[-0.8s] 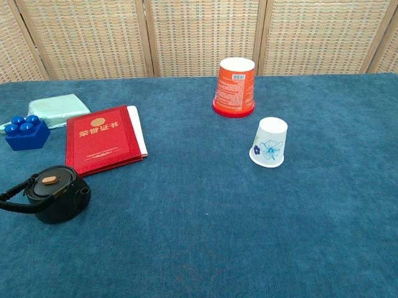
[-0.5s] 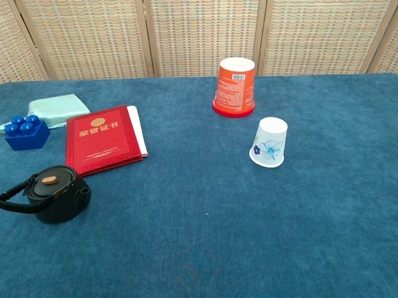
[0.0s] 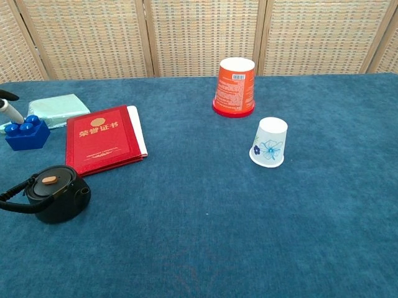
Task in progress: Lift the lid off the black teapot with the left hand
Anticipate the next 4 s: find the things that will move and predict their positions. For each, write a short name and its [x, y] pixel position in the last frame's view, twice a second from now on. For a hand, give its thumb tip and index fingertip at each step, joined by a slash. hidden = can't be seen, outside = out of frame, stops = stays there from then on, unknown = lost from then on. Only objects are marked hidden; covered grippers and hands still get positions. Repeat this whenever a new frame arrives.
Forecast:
black teapot lid with wooden knob: [52, 182] [52, 182] [52, 182] [52, 182] [52, 182] [52, 182] [35, 159] hidden [0, 187]
left robot hand: [0, 149]/[22, 122] [22, 165]/[35, 150] [33, 173]/[43, 162] [43, 182]/[51, 174] [48, 183]/[53, 176] [49, 183]/[52, 176] [30, 159]/[35, 152] outside outside

